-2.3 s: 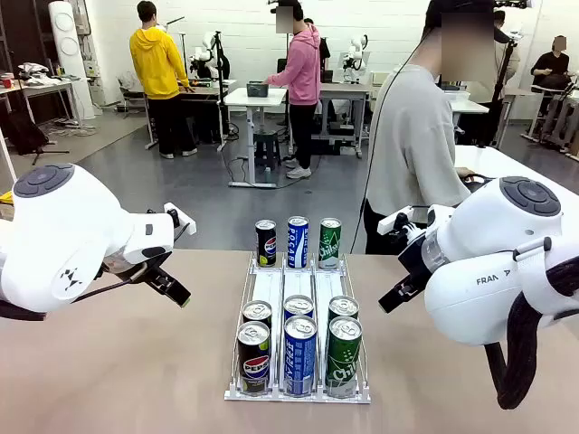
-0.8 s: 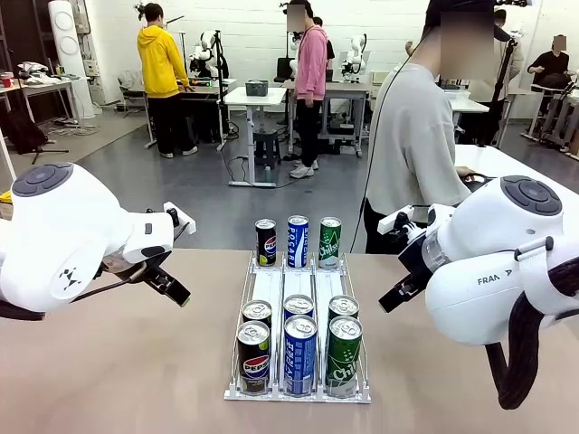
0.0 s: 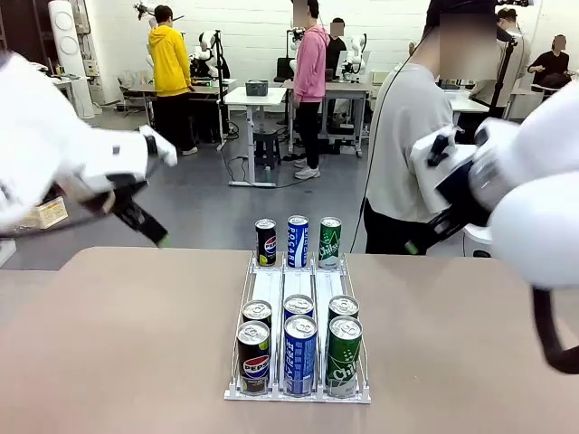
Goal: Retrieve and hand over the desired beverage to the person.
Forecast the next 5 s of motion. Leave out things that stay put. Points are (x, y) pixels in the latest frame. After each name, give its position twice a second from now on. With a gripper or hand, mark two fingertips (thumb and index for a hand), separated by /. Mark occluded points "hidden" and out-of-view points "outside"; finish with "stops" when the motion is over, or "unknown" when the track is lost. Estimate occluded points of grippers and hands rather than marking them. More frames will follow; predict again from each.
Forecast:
black tray: hidden (508, 198) (508, 198) (497, 188) (486, 179) (476, 169) (462, 172) (439, 174) (378, 175) (325, 170) (310, 175)
hand on the left: outside (533, 213)/(527, 219) (528, 213)/(523, 220) (511, 203)/(506, 209) (495, 192)/(489, 199) (478, 181)/(472, 188) (440, 174)/(433, 183) (396, 168)/(386, 178) (327, 164)/(319, 174) (272, 154)/(265, 165) (256, 153)/(250, 166)
hand on the right: outside outside (462, 169)/(461, 176) (462, 162)/(459, 169) (462, 155)/(457, 161) (461, 147)/(455, 154) (469, 153)/(464, 160) (467, 158)/(462, 167) (424, 162)/(419, 170) (388, 157)/(387, 169) (384, 163)/(381, 176)
robot's left gripper: (166, 249)/(136, 225) (153, 167)/(120, 141) (154, 167)/(122, 140) (55, 124)/(49, 122) outside outside stops
robot's right gripper: (443, 231)/(408, 252) (501, 143)/(458, 175) (502, 151)/(460, 181) outside/(573, 170) outside outside outside stops

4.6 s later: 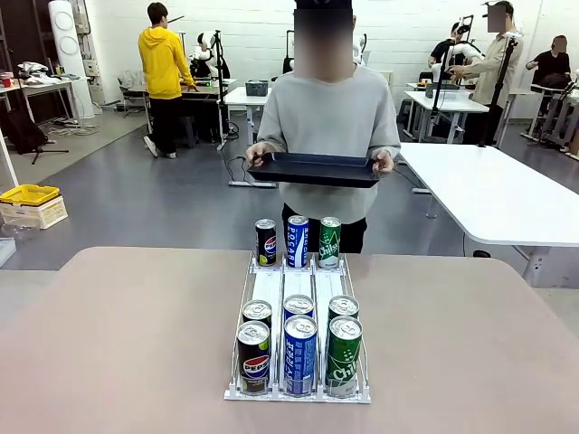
black tray: (314, 169) (309, 176) (306, 178) (295, 181) (291, 180) (295, 176) (302, 170) (304, 173) stops
blue Pocari Sweat can: (298, 242) (298, 242) (298, 242) (298, 242) (298, 242) (298, 242) (298, 242) (298, 242) (298, 242) (298, 242) (298, 226)
hand on the left: (261, 152)/(254, 164) (254, 154)/(249, 166) (239, 158)/(234, 171) (225, 165)/(221, 177) (220, 167)/(217, 178) (225, 162)/(223, 175) (233, 157)/(231, 170) (260, 147)/(249, 160) (292, 182)/(275, 190) (306, 211)/(286, 212) (312, 206)/(290, 204)
hand on the right: (381, 156)/(381, 168) (385, 165)/(381, 178) (379, 164)/(375, 178) (362, 164)/(362, 178) (355, 162)/(357, 176) (361, 161)/(362, 175) (366, 160)/(368, 172) (368, 163)/(370, 174) stops

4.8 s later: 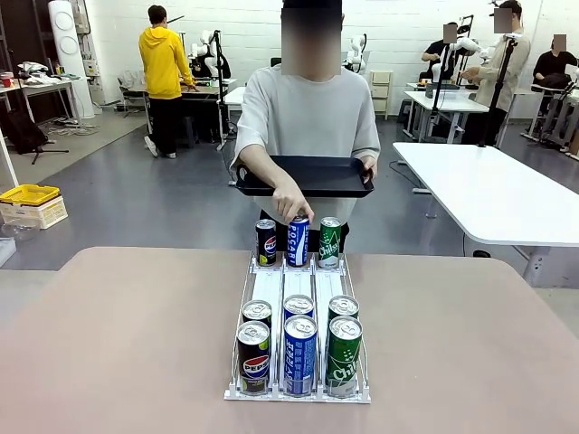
blue Pocari Sweat can: (298, 241) (299, 204) (301, 168) (301, 148) (299, 194) (297, 236) (296, 242) stops
hand on the left: (311, 222)/(290, 219) (313, 183)/(290, 182) (315, 145)/(290, 145) (316, 124)/(290, 125) (312, 172)/(289, 173) (310, 215)/(289, 217) (309, 220)/(287, 224) (313, 213)/(285, 221) (281, 197)/(262, 207) (249, 181)/(240, 193) (231, 171)/(227, 184)
hand on the right: (366, 165)/(369, 177) (367, 167)/(369, 179) (367, 168)/(370, 180) (367, 169)/(370, 181) (367, 170)/(370, 181) (367, 171)/(370, 182) (368, 171)/(371, 183) (370, 171)/(373, 183) (364, 172)/(366, 184) (359, 172)/(360, 185) (357, 172)/(358, 184)
robot's left gripper: outside outside outside outside outside outside outside outside outside outside (126, 173)/(107, 173)

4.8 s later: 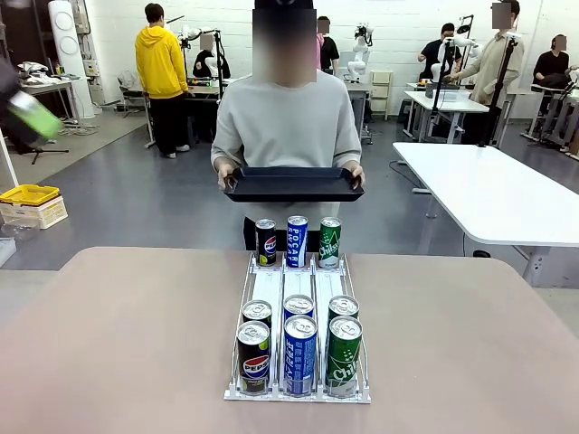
black tray: (293, 184) (298, 182) (302, 179) (306, 176) stops
hand on the left: (230, 172)/(226, 185) (232, 169)/(229, 182) (235, 166)/(232, 179) (238, 163)/(235, 176) (241, 160)/(238, 173) (241, 159)/(238, 173) outside outside outside outside outside
hand on the right: (356, 173)/(356, 185) (360, 170)/(361, 182) (364, 168)/(366, 179) (368, 165)/(371, 176) stops
robot's left gripper: (33, 123)/(25, 135) (244, 234)/(203, 224) (306, 267)/(248, 256) (308, 267)/(250, 256) (307, 267)/(249, 256) (321, 294)/(264, 285) (323, 320)/(266, 316) (327, 334)/(271, 329) (325, 330)/(270, 325) stops

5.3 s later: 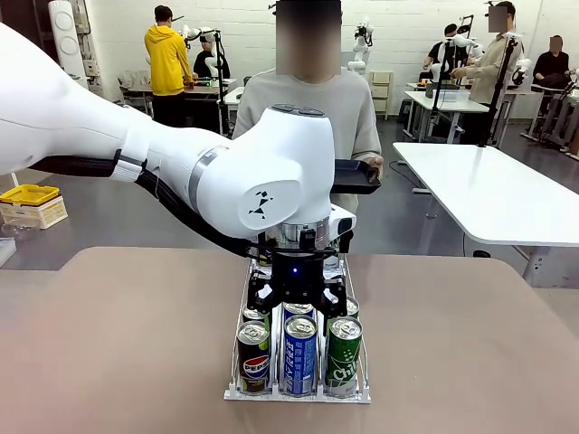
black tray: (308, 176) (307, 176) (307, 176) (307, 176) (306, 175) (305, 173) (304, 173) (302, 170) (301, 194) (299, 220) (293, 227)
blue Pocari Sweat can: (299, 355) (299, 355) (299, 355) (298, 352) (294, 338) (291, 278) (289, 206) (293, 179) (294, 182) stops
blue Pocari Sweat can: (298, 332) (298, 332) (298, 332) (298, 334) (298, 344) (299, 353) stops
hand on the left: outside outside outside outside outside (237, 156)/(234, 169) (237, 155)/(234, 169) (234, 150)/(233, 165) (228, 165)/(221, 184) (222, 183)/(209, 204) (212, 192)/(198, 213)
hand on the right: (371, 164)/(374, 175) (370, 164)/(374, 175) (370, 164)/(373, 176) (370, 164)/(373, 176) (370, 163)/(373, 175) (371, 162)/(373, 173) (371, 160)/(372, 172) (373, 150)/(374, 169) (381, 169)/(383, 192) (389, 190)/(391, 218) (383, 193)/(385, 224)
robot's left gripper: (324, 332)/(271, 327) (325, 336)/(272, 331) (303, 339)/(295, 338) (304, 341)/(297, 340) (315, 338)/(282, 334) (309, 263)/(269, 259) (310, 165)/(269, 164) (311, 156)/(275, 154) stops

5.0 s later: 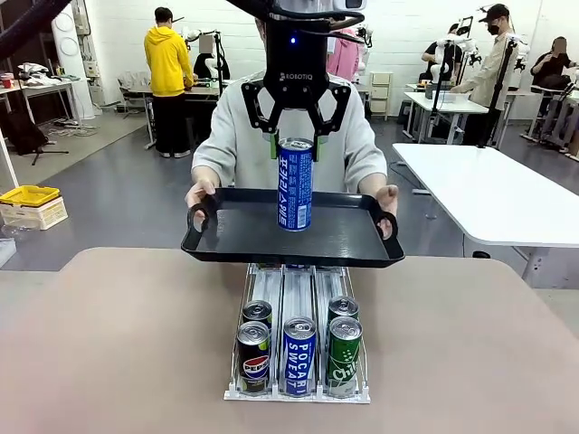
black tray: (293, 227) (290, 231) (294, 228) (297, 225) (300, 222) (302, 222) (303, 225) (303, 223) (304, 198) (307, 171) (309, 168)
blue Pocari Sweat can: (295, 184) (279, 177) (275, 184) (271, 192) (268, 199) (269, 200) (269, 204) (270, 202) (272, 178) (280, 151) (284, 149)
hand on the left: (212, 192)/(198, 213) (208, 196)/(195, 219) (212, 194)/(200, 216) (216, 193)/(204, 213) (220, 191)/(208, 211) (222, 191)/(210, 211) (224, 194)/(212, 213) (224, 194)/(214, 210) (227, 176)/(218, 190) (236, 152)/(230, 165) (245, 152)/(238, 163)
hand on the right: (383, 193)/(385, 224) (380, 194)/(383, 226) (384, 191)/(386, 223) (387, 188)/(389, 220) (391, 185)/(393, 217) (384, 189)/(394, 218) (383, 192)/(394, 221) (385, 192)/(394, 220) (386, 177)/(389, 196) (382, 157)/(382, 171) (376, 157)/(376, 171)
robot's left gripper: (314, 159)/(278, 157) (297, 155)/(264, 153) (281, 148)/(251, 148) (280, 161)/(251, 161) (282, 177)/(253, 176) (286, 177)/(253, 175) (291, 173)/(248, 172) (294, 169)/(247, 168) (299, 123)/(247, 123) (257, 91)/(201, 87) (169, 188)/(125, 182)

